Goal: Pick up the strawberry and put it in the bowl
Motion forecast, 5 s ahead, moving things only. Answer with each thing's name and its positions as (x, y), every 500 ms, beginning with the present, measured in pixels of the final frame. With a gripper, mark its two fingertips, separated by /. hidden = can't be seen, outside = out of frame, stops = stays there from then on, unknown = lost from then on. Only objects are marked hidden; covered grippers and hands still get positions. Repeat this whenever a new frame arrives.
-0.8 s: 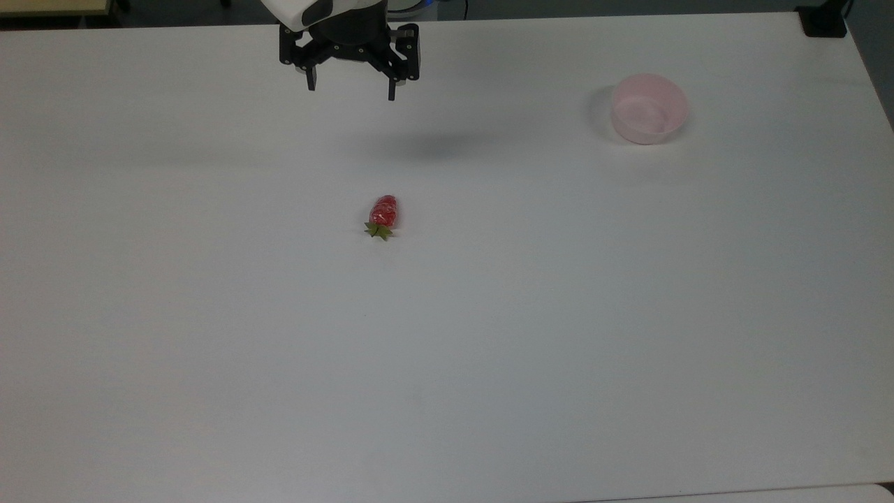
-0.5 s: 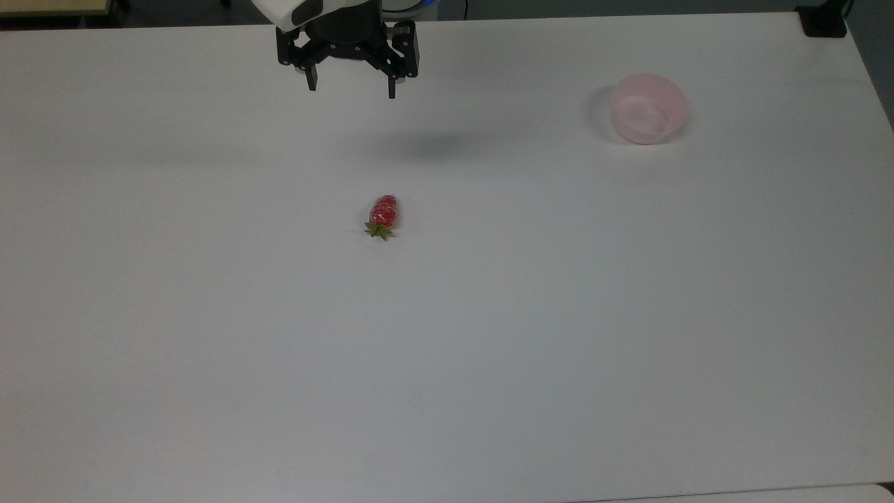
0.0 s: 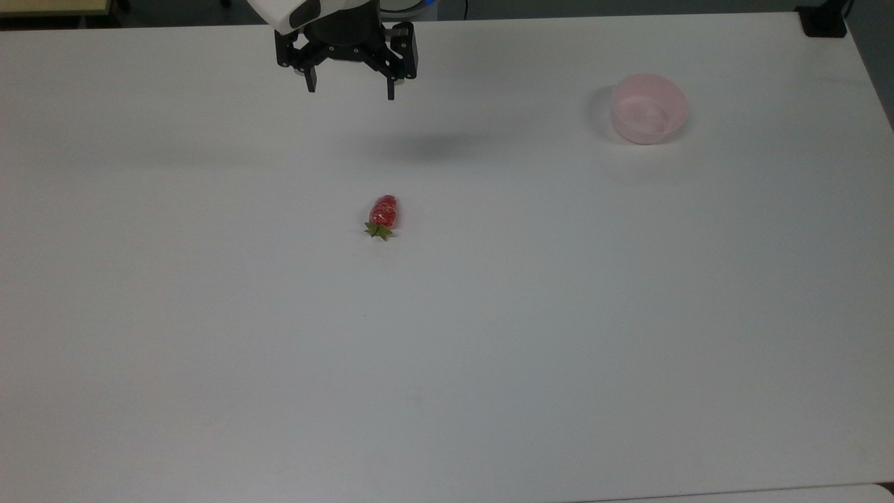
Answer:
red strawberry: (383, 217) (383, 217) (383, 217) (386, 217) (381, 210) (365, 169) (472, 118) (618, 85) (654, 83) (647, 99) (648, 99)
gripper: (317, 87)/(388, 94) (332, 167)/(398, 172) (364, 211)/(423, 217) (376, 214)/(412, 217) (378, 215)/(403, 217) (328, 163)/(358, 163) (441, 125)/(470, 121) (618, 80)/(642, 70) (648, 98)/(672, 88) (649, 112)/(693, 94) (578, 29)/(645, 22)

